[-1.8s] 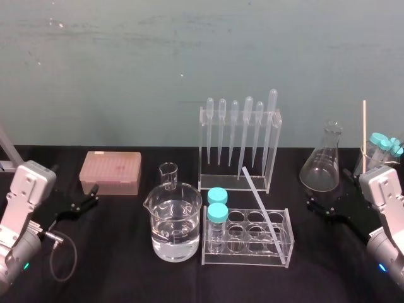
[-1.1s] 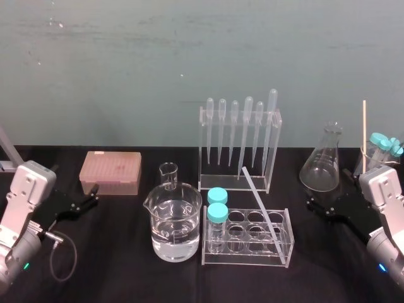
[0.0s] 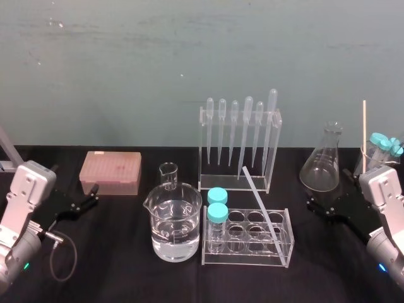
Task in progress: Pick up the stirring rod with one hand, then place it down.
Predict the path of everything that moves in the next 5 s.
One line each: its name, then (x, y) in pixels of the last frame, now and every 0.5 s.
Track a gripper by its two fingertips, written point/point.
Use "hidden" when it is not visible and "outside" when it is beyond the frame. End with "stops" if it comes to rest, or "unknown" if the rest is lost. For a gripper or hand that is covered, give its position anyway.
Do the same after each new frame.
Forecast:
translucent white stirring rod: (264, 217) (264, 217) (264, 217) (264, 217) (264, 217) (264, 217) (265, 216) (266, 216) (266, 215) (268, 214) (269, 203)
robot's right gripper: (307, 189)/(341, 172) (307, 189)/(341, 172) (315, 160)/(354, 142) (266, 163)/(299, 136) (245, 178)/(270, 157) (236, 191)/(258, 176) (235, 195)/(257, 180) (237, 193)/(256, 180) (243, 189)/(251, 183) (248, 188)/(250, 186) (250, 179)/(252, 178)

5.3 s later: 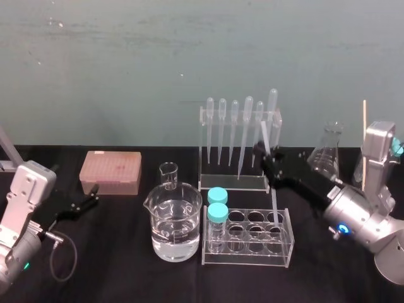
translucent white stirring rod: (270, 175) (288, 141) (291, 154) (292, 152) (292, 151) (292, 151) (292, 151) (292, 151) (292, 151) (292, 151) (288, 158)
robot's right gripper: (254, 145)/(256, 143) (277, 113)/(279, 111) (280, 126)/(283, 124) stops

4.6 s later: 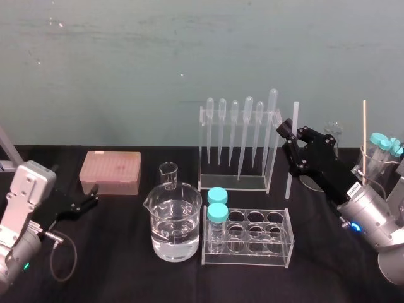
translucent white stirring rod: (292, 151) (287, 160) (283, 169) (276, 180) (268, 193) (264, 203) (264, 207) (264, 212) (264, 217) stops
robot's right gripper: (281, 123)/(283, 122) (280, 126)/(283, 124) (273, 138)/(275, 136) (262, 154)/(264, 152) (251, 166)/(252, 164) (241, 183)/(243, 181) (239, 189)/(240, 187) (239, 189)/(240, 187) (234, 191)/(241, 182) (229, 196)/(245, 177) (247, 146)/(274, 121)

